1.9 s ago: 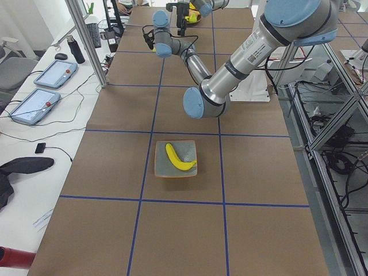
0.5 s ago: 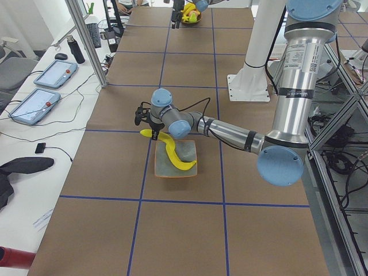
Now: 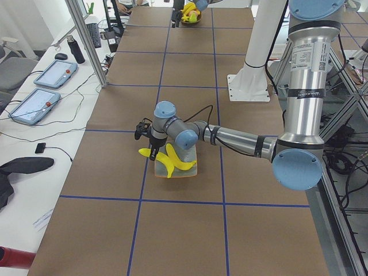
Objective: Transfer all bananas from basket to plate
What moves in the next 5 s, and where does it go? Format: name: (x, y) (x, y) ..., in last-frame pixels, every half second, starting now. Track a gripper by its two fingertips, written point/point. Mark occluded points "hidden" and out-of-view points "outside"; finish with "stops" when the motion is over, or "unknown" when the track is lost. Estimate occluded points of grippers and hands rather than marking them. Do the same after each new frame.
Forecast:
yellow banana: (161, 159) (164, 161) (166, 163) (168, 164) (169, 163) stops
robot's left gripper: (153, 159)/(154, 154) (153, 162)/(155, 157) (157, 165)/(159, 159) (161, 165)/(163, 160) (160, 166)/(165, 153) (163, 150)/(167, 137) (164, 124)/(165, 110) (164, 115)/(165, 101) (166, 113)/(166, 99) stops
robot's right gripper: (173, 28)/(177, 27) (174, 28)/(177, 27) (174, 28)/(177, 27) (174, 28)/(178, 27) (174, 28)/(178, 27) (174, 26)/(178, 25) (175, 17)/(179, 16) (180, 10)/(182, 7) (191, 6)/(190, 1) (200, 5)/outside (201, 6)/(196, 1)

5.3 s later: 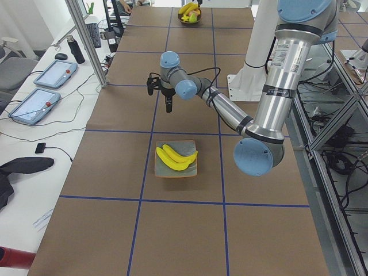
yellow banana: (185, 9) (185, 9) (185, 9) (185, 9) (185, 7) (185, 6) (181, 4) (174, 7) (169, 14) (171, 25) (173, 35)
robot's left gripper: (168, 112)/(168, 98) (168, 112)/(168, 98) (168, 112)/(168, 98) (168, 112)/(168, 99) (168, 112)/(168, 99) (168, 112)/(168, 99) (168, 111)/(168, 97) (167, 106)/(166, 93) (164, 94)/(162, 81) (166, 81)/(162, 67) (167, 68)/(162, 55)
robot's right gripper: (200, 7)/(194, 1) (199, 8)/(194, 3) (199, 8)/(195, 4) (197, 8)/(195, 5) (196, 8)/(194, 6) (194, 4)/(192, 2) (190, 1)/outside (181, 5)/(180, 3) (174, 13)/(174, 13) (173, 23)/(173, 23) (174, 35)/(174, 35)

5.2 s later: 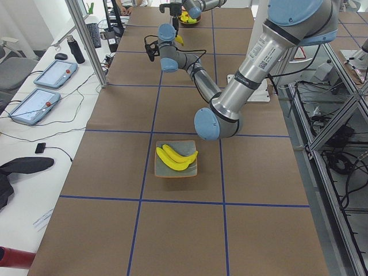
yellow banana: (174, 38) (174, 39) (175, 40) (175, 41) (175, 41) (175, 41) (176, 42) (176, 43) (177, 44) (172, 68) (165, 96)
robot's left gripper: (167, 65)/(162, 52) (168, 56)/(161, 43) (167, 54)/(160, 41) (168, 52)/(161, 39) (169, 52)/(162, 40) (170, 52)/(163, 40) (170, 51)/(165, 41) (169, 49)/(166, 43) (169, 51)/(166, 45) (165, 71)/(163, 65) (157, 98)/(156, 92)
robot's right gripper: (175, 37)/(176, 37) (178, 41)/(179, 42) (181, 41)/(181, 43) (181, 41)/(181, 43) (180, 40)/(180, 43) (181, 41)/(182, 43) (182, 40)/(182, 43) (182, 40)/(182, 43) (184, 35)/(183, 41) (182, 34)/(182, 39) (177, 31)/(178, 35)

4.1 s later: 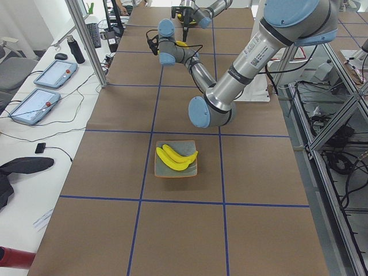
yellow banana: (177, 44) (171, 72) (164, 101) (158, 128) (158, 148) (159, 165) (162, 165) (165, 166) (167, 166) stops
robot's left gripper: (168, 52)/(165, 47) (164, 74)/(162, 68) (156, 103)/(155, 97) (150, 132)/(151, 125) (147, 158)/(148, 152) (149, 168)/(151, 162) (153, 167)/(155, 162) (156, 167)/(158, 162) (157, 168)/(160, 159) (158, 154)/(162, 143) (161, 125)/(163, 113)
robot's right gripper: (184, 34)/(183, 41) (181, 34)/(182, 39) (177, 31)/(178, 34) (176, 28)/(177, 29) (172, 21)/(173, 20) (172, 18)/(172, 16) (172, 18)/(172, 16) (172, 18)/(172, 16) (172, 18)/(172, 16) (172, 17)/(173, 16) (176, 13)/(177, 12)

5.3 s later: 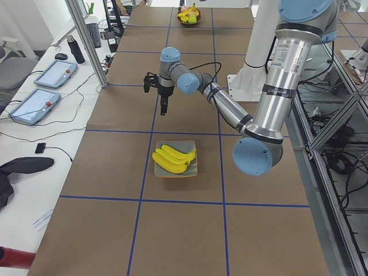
robot's left gripper: (163, 115)/(163, 103) (164, 113)/(164, 100) (166, 113)/(165, 100) (169, 112)/(168, 100) (169, 111)/(168, 99) (169, 109)/(168, 97) (171, 106)/(169, 94) (172, 105)/(170, 94) (172, 103)/(171, 91) (173, 101)/(172, 88) (174, 99)/(172, 87)
robot's right gripper: (179, 10)/(180, 8) (185, 7)/(183, 3) (189, 10)/(186, 6) (188, 6)/(184, 2) (191, 7)/(187, 3) (192, 11)/(187, 7) (192, 11)/(187, 7) (194, 9)/(189, 6) (196, 9)/(191, 5) stops

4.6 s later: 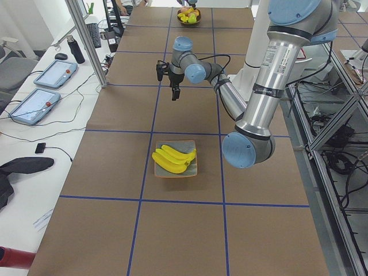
yellow banana: (186, 12) (185, 11) (184, 11) (183, 10) (175, 12) (168, 13) (162, 18) (163, 30) (165, 40) (171, 44) (177, 48)
robot's left gripper: (173, 100)/(172, 88) (174, 99)/(172, 87) (174, 98)/(172, 86) (174, 98)/(172, 85) (174, 97)/(171, 84) (172, 94)/(170, 81) (168, 91)/(166, 79) (164, 83)/(162, 71) (161, 72)/(158, 60) (158, 65)/(155, 51) (157, 60)/(155, 45)
robot's right gripper: (196, 9)/(192, 6) (196, 9)/(193, 7) (195, 9)/(193, 8) (193, 6)/(191, 4) (186, 1)/outside (177, 3)/(175, 2) (173, 17)/(171, 15) (175, 32)/(173, 30) (179, 42)/(177, 40) (182, 44)/(180, 43) (185, 46)/(183, 45)

